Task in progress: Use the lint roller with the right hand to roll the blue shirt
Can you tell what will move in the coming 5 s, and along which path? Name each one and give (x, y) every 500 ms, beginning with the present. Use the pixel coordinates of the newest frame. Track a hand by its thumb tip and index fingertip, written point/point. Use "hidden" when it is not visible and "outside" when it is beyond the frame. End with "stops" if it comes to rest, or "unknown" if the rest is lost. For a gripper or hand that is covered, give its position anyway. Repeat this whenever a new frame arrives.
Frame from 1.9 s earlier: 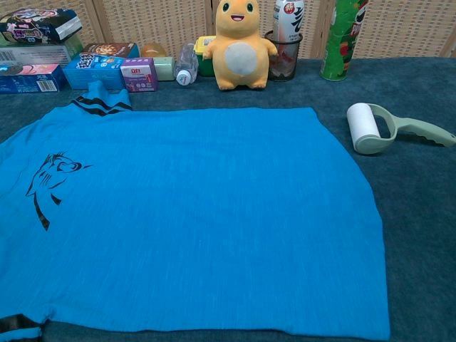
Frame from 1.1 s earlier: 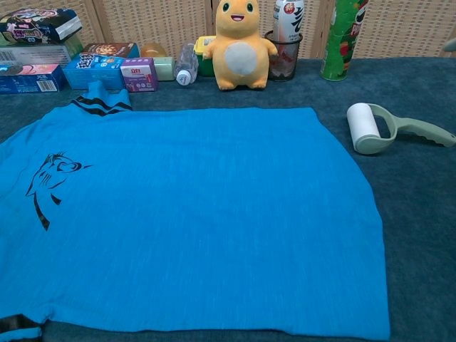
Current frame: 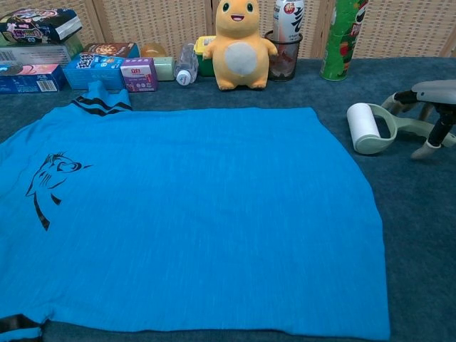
lint roller with pale green handle: (390, 129) (391, 132) (389, 124) (378, 106) (350, 108) (286, 130) (247, 148) (279, 145) (336, 132) (343, 129) (306, 135)
right robot hand: (412, 157)/(382, 108) (398, 143)/(388, 115) (399, 129)/(388, 109) (388, 111)/(374, 90) (358, 111)/(342, 89) (294, 131)/(280, 113) (257, 148)/(244, 132) (296, 141)/(283, 126) (352, 124)/(338, 111) (349, 124)/(333, 112) (309, 128)/(291, 118)

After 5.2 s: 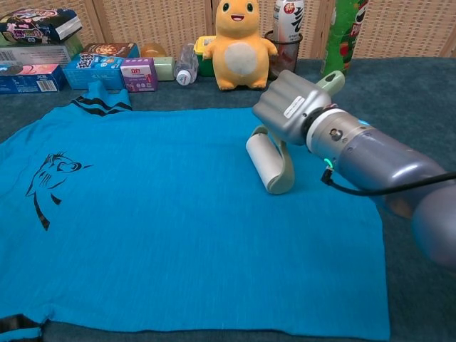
lint roller with pale green handle: (289, 138) (295, 142) (355, 124) (359, 105) (294, 108) (260, 142) (298, 145) (353, 128) (394, 108) (422, 109) (428, 130)
right robot hand: (291, 130)/(271, 120) (301, 135)/(281, 124) (359, 120)/(339, 107) (359, 101)/(342, 88) (293, 103)/(279, 89) (264, 136)/(249, 124) (306, 139)/(289, 128) (356, 122)/(340, 109) (399, 102)/(384, 88) (431, 111)/(405, 81) (442, 125)/(400, 65)

